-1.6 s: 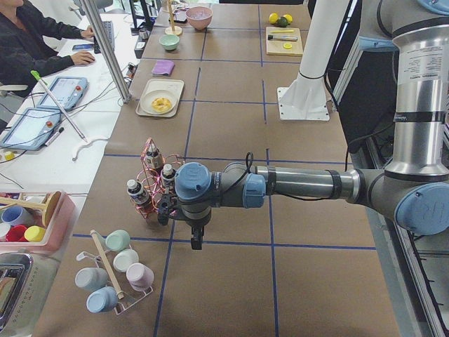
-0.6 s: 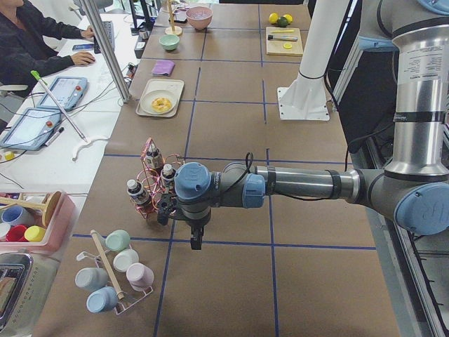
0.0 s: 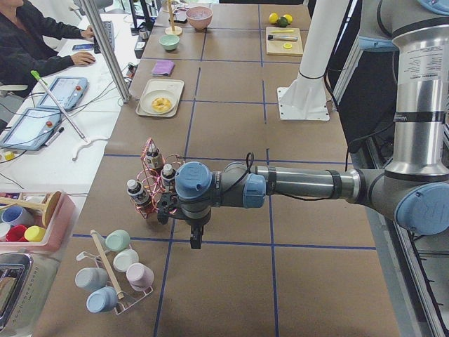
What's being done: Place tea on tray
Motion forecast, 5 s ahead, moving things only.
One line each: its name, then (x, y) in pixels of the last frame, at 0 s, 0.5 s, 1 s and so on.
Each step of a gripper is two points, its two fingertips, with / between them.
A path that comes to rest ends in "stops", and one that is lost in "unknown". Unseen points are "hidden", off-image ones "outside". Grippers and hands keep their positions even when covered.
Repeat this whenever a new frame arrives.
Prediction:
robot's left gripper: (198, 242)/(201, 216) (196, 238)/(200, 212) (190, 207)/(195, 182) (182, 176)/(187, 153) (173, 168)/(176, 147) (173, 168)/(176, 147) (171, 174)/(175, 155) (166, 178)/(170, 160) (166, 178)/(169, 161) stops

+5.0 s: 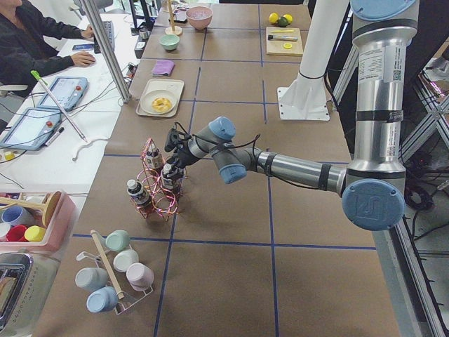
tea bottle with white cap: (170, 180) (172, 178) (174, 175) (174, 174) (171, 175) (169, 174) (168, 170) (175, 157) (187, 137) (199, 116) (205, 104)
tea bottle with white cap: (140, 196) (144, 196) (148, 196) stops
robot's left gripper: (165, 177)/(168, 163) (165, 176)/(167, 165) (167, 169)/(169, 162) (169, 166)/(171, 159) (166, 167)/(168, 160) (160, 169)/(162, 163) (158, 164)/(161, 157) (161, 146)/(163, 139) (174, 120)/(175, 113) (190, 103)/(192, 97) (207, 82)/(208, 77)

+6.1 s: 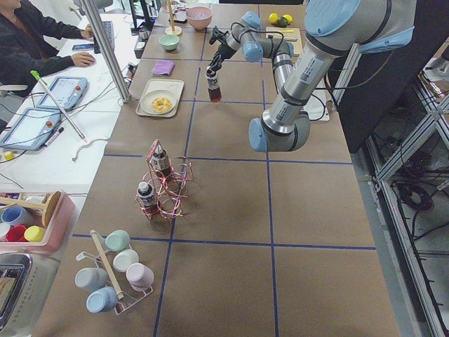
robot's left gripper: (208, 73)/(209, 69) (209, 73)/(210, 69) (210, 74)/(211, 70) (211, 75)/(213, 69) (212, 71)/(215, 61) (209, 68)/(212, 54) (199, 91)/(203, 77) (204, 130)/(207, 115) (196, 173)/(203, 156) (187, 208)/(197, 187) (193, 219)/(202, 197)
robot's right gripper: outside outside outside outside outside outside outside (202, 4)/outside (206, 22)/(208, 18) (215, 44)/(218, 37) (222, 63)/(224, 55)

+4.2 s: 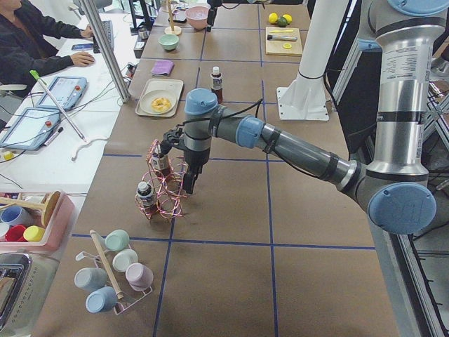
tea bottle with white cap: (217, 86) (217, 86) (217, 86) (217, 86) (217, 86) (217, 86) (217, 85) (217, 82) (215, 80) (196, 75) (177, 71)
robot's left gripper: (190, 192)/(199, 174) (189, 214)/(199, 193) (196, 221)/(205, 199) (197, 223)/(206, 201) (197, 223)/(206, 201) (196, 220)/(205, 199) (196, 220)/(205, 198) (196, 220)/(205, 198) stops
robot's right gripper: (209, 32)/(212, 27) (219, 54)/(221, 46) (221, 68)/(224, 59) (217, 75)/(219, 65) (215, 76)/(217, 67) (214, 75)/(215, 67) (215, 74)/(216, 69) (216, 73)/(216, 69) (213, 64)/(214, 60) (190, 54)/(191, 50) (167, 51)/(168, 47)

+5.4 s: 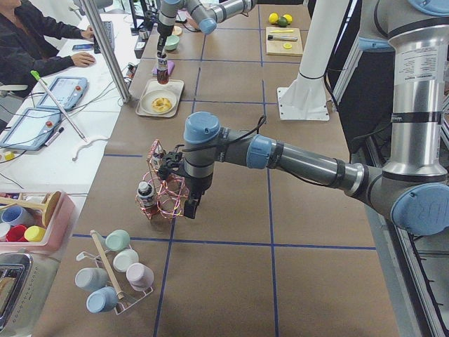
robot's left gripper: (192, 217)/(201, 195) (191, 217)/(200, 195) (190, 216)/(200, 194) (190, 215)/(199, 193) (190, 215)/(199, 193) (199, 233)/(206, 209) (212, 251)/(214, 225) (212, 247)/(214, 220) stops
robot's right gripper: (159, 54)/(161, 50) (158, 57)/(160, 53) (160, 58)/(161, 55) (159, 60)/(162, 51) (163, 47)/(167, 38) (191, 22)/(192, 13) (205, 3)/outside outside outside outside outside

